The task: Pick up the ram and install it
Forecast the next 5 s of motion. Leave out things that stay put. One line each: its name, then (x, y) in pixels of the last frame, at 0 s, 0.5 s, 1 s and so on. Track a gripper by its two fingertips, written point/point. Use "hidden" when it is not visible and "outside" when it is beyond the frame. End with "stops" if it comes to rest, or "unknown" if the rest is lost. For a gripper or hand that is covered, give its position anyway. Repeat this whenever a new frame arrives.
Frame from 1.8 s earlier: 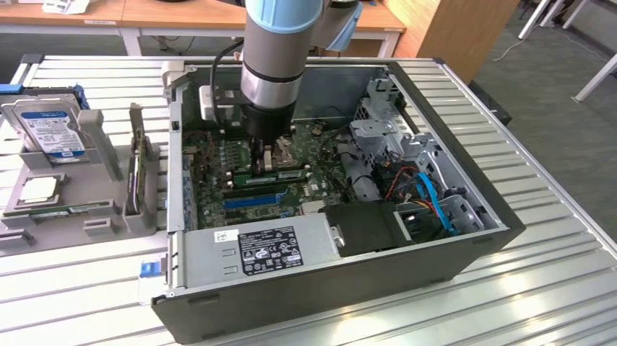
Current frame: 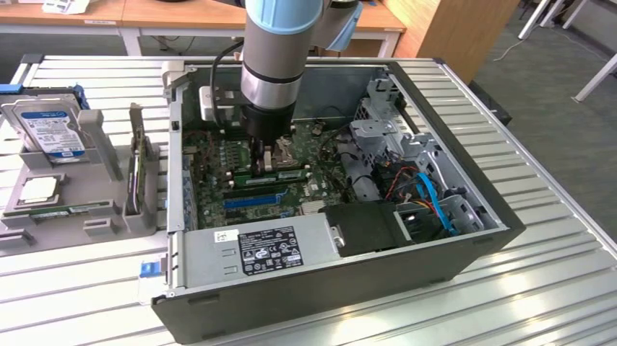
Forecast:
black robot gripper: (257, 176)/(258, 173) (257, 176)/(258, 173) (257, 176)/(258, 173) (257, 176)/(258, 173) (257, 176)/(258, 173) (257, 174)/(258, 171) (257, 171)/(258, 169) (257, 169)/(258, 166) (257, 166)/(258, 163) (257, 163)/(258, 160) (257, 159)/(259, 157)

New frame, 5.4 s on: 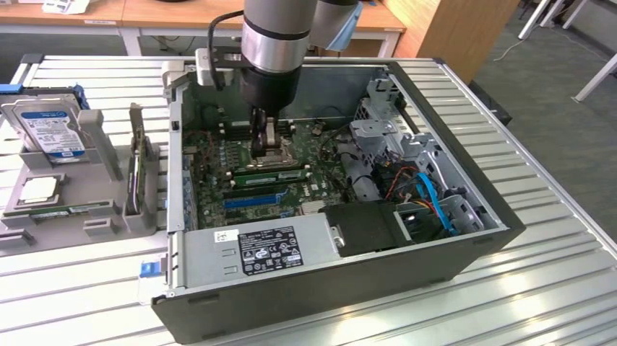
black robot gripper: (257, 157)/(259, 154) (258, 154)/(259, 151) (258, 151)/(260, 148) (258, 147)/(260, 144) (258, 144)/(260, 141) (259, 140)/(260, 137) (259, 136)/(261, 133) (259, 134)/(261, 131) stops

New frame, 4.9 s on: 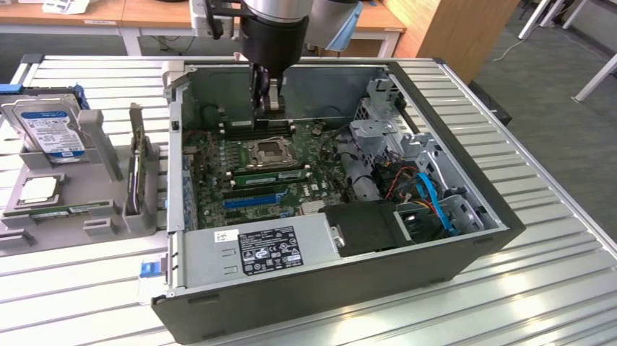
black robot gripper: (260, 129)/(261, 126) (260, 129)/(261, 126) (263, 129)/(264, 126) (266, 129)/(267, 126) (270, 129)/(271, 126) (274, 128)/(274, 125) (277, 128)/(278, 125) (281, 128)/(282, 125) (284, 128)/(285, 125) stops

